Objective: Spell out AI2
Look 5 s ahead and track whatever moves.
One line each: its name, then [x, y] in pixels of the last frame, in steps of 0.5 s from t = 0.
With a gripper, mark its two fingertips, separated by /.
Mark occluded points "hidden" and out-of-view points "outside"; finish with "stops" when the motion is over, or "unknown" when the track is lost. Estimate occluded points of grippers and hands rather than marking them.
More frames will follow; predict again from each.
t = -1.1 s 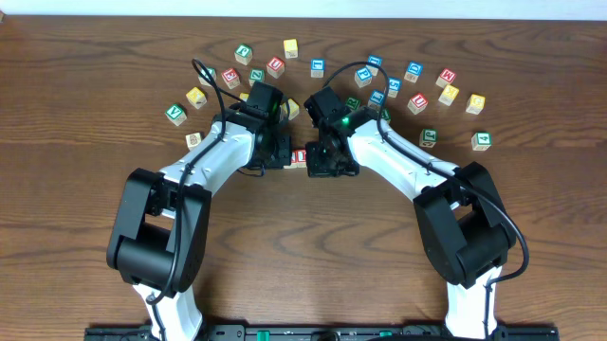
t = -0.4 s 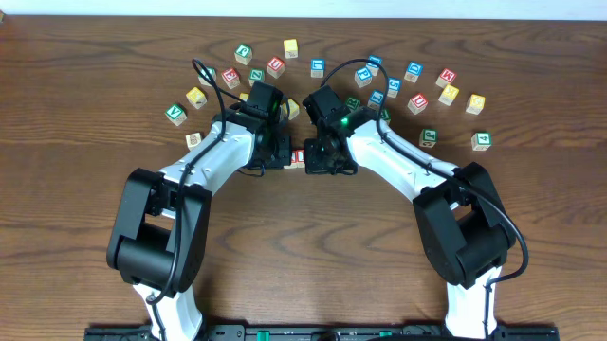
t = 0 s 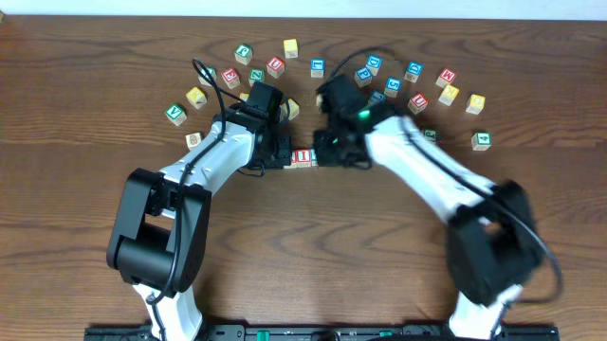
robot's left gripper: [278, 159]/[281, 159] [246, 130]/[262, 131] [178, 138]/[227, 132] [178, 138]/[228, 131] [177, 138]/[228, 131] [177, 138]/[228, 131] [177, 138]/[228, 132] [178, 138]/[228, 131] [178, 138]/[228, 132] [177, 138]/[228, 131] [169, 123]/[221, 118]
robot's right gripper: [325, 156]/[326, 156] [366, 128]/[391, 129] [373, 121]/[420, 121] [387, 108]/[437, 108] [415, 121]/[472, 120] [438, 109]/[500, 104] [442, 175]/[499, 167] [428, 195]/[480, 186] stops

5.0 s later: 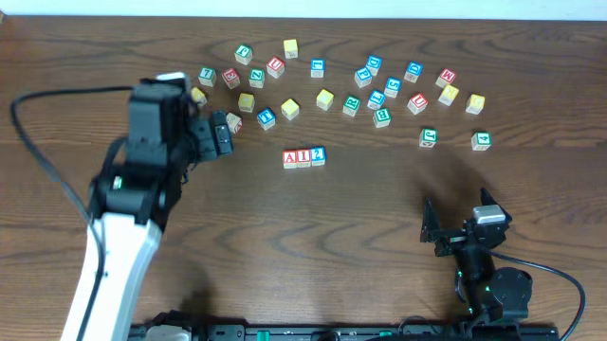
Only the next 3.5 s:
robot's left gripper: [169, 123]/[221, 118] [123, 183]/[174, 169] [123, 202]/[173, 188] stops

